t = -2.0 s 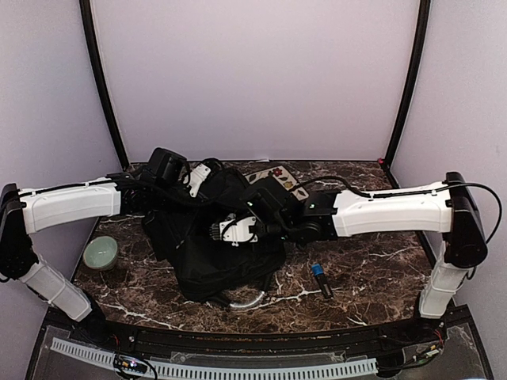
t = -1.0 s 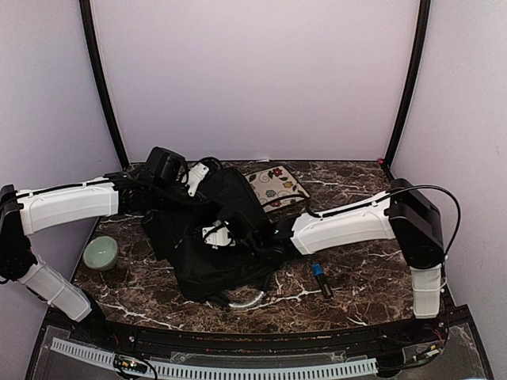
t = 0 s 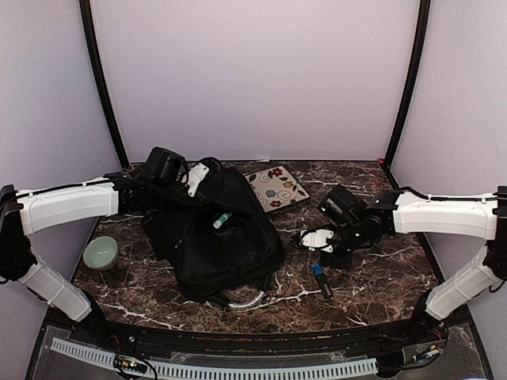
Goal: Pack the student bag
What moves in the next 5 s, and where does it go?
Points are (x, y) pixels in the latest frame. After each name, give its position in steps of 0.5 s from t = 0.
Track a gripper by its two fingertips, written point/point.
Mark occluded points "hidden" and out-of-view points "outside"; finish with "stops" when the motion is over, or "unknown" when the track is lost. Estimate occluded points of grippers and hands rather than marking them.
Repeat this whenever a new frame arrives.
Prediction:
black highlighter with blue cap: (322, 281) (322, 281) (326, 278) (328, 271) (329, 267) (330, 267) (330, 269) (312, 257) (293, 245) (279, 237) (272, 239)
right gripper: (330, 268)/(332, 260) (333, 285)/(327, 275) (327, 285)/(333, 277) (333, 276)/(335, 269) (340, 267)/(335, 262) (337, 267)/(332, 260) (334, 271)/(333, 266) (318, 260)/(318, 255) (301, 248)/(301, 243) (288, 242)/(288, 236) (283, 244)/(283, 238)

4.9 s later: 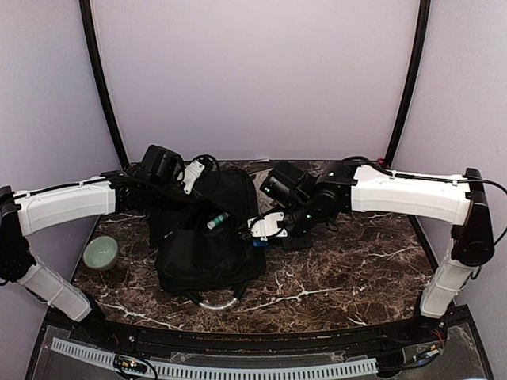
black backpack: (207, 232) (210, 233) (210, 233) (211, 233) (212, 233) (216, 238) (219, 241) (222, 242) (234, 248) (240, 251) (240, 251)
green and white glue stick: (218, 220) (220, 222) hidden hidden hidden hidden (231, 219) (235, 221) hidden hidden hidden
black highlighter with blue cap: (275, 241) (244, 217) hidden hidden hidden hidden (227, 229) (232, 230) (247, 240) hidden hidden
left gripper: (208, 200)/(208, 198) (208, 201)/(208, 199) (208, 201)/(208, 199) (208, 201)/(208, 198) (208, 200)/(208, 198) (212, 203)/(212, 201) (213, 205)/(213, 203) (222, 208)/(222, 206) (242, 226)/(242, 223) (225, 243)/(224, 236) (195, 257)/(193, 245)
right gripper: (285, 246)/(285, 241) (260, 224)/(260, 219) (232, 245)/(232, 239) (220, 240)/(220, 235) (212, 228)/(212, 222) (219, 230)/(218, 223) (232, 250)/(231, 241) (269, 259)/(269, 249) (297, 237)/(296, 228) (279, 231)/(276, 224) (253, 235)/(251, 230)

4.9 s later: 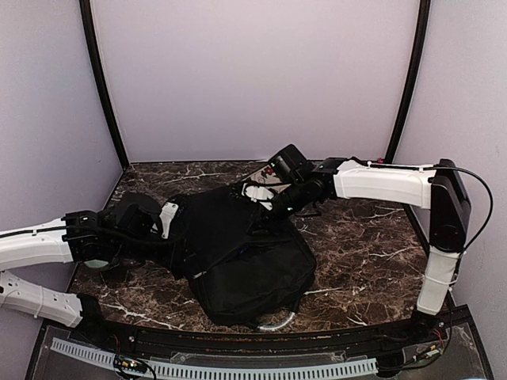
left gripper: (195, 255)/(193, 243) (195, 271)/(193, 262) (198, 274)/(197, 268) (200, 275)/(200, 272) (203, 274)/(203, 271) (208, 271)/(208, 269) (218, 261)/(218, 258) (235, 255)/(235, 252) (235, 245)/(235, 238) (206, 249)/(206, 241) (203, 257)/(202, 248)
right gripper: (253, 234)/(251, 230) (250, 236)/(249, 234) (250, 236)/(249, 234) (250, 236)/(249, 234) (250, 236)/(249, 234) (250, 236)/(249, 234) (250, 236)/(249, 234) (253, 234)/(251, 231) (278, 212)/(270, 202) (249, 257)/(244, 249) (238, 268)/(233, 262)

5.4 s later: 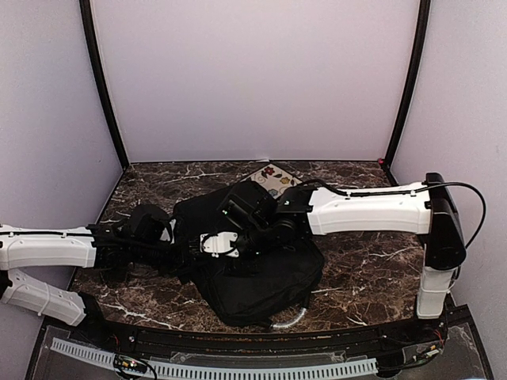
black backpack: (246, 251) (246, 251) (248, 250) (249, 250) (250, 250) (250, 250) (253, 249) (255, 245) stops
left gripper: (204, 264)/(204, 255) (204, 264)/(204, 256) (204, 264)/(204, 257) (204, 264)/(204, 257) (205, 270)/(205, 263) (207, 276)/(206, 270) (222, 280)/(222, 276) (225, 273)/(225, 269) (228, 267)/(228, 264) (230, 269)/(230, 266) (232, 271)/(232, 267)
right gripper: (231, 273)/(227, 267) (231, 275)/(229, 272) (235, 274)/(234, 271) (241, 273)/(239, 269) (244, 272)/(242, 269) (246, 272)/(245, 269) (250, 269)/(248, 266) (265, 253)/(263, 249) (276, 241)/(274, 237) (267, 249)/(264, 245) (257, 257)/(254, 253)

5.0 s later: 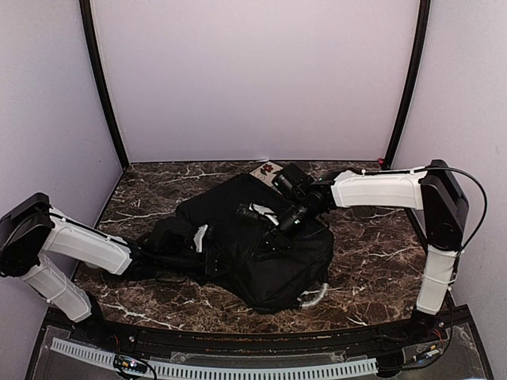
left gripper: (232, 271)/(232, 268) (224, 264)/(224, 260) (210, 247)/(208, 240) (232, 256)/(230, 248) (248, 264)/(247, 258) (248, 264)/(247, 259) (247, 264)/(246, 261) (247, 263)/(246, 260) (248, 261)/(247, 257) (250, 257)/(250, 254) (256, 253)/(255, 250)
right gripper: (256, 258)/(253, 253) (247, 259)/(246, 257) (247, 261)/(246, 258) (247, 261)/(246, 259) (248, 259)/(246, 257) (249, 258)/(247, 255) (249, 258)/(248, 254) (252, 256)/(250, 253) (260, 251)/(258, 248) (269, 248)/(266, 244) (274, 251)/(272, 247)

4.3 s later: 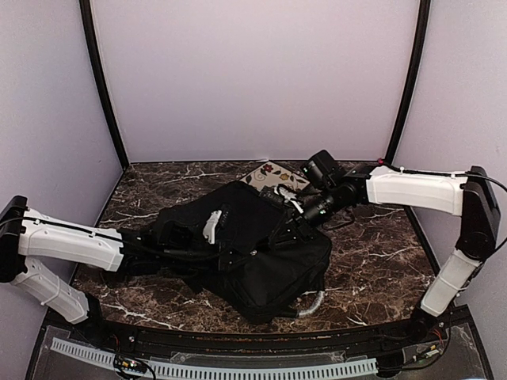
black backpack: (249, 249) (251, 247) (253, 246) (253, 246) (253, 246) (253, 246) (254, 243) (255, 240) stops
left gripper: (249, 258)/(248, 255) (254, 254)/(254, 251) (259, 250)/(259, 247) (252, 245)/(252, 240) (240, 240)/(240, 233) (222, 250)/(221, 243) (238, 263)/(236, 256) (257, 275)/(253, 269) (275, 287)/(270, 282) (281, 289)/(276, 284) (286, 289)/(281, 285)
right gripper: (267, 247)/(265, 244) (273, 250)/(270, 246) (277, 252)/(274, 248) (262, 259)/(259, 254) (257, 272)/(254, 266) (257, 263)/(254, 259) (262, 253)/(260, 250) (268, 244)/(267, 241) (274, 235)/(273, 233) (282, 225)/(280, 222) (290, 214)/(288, 211)

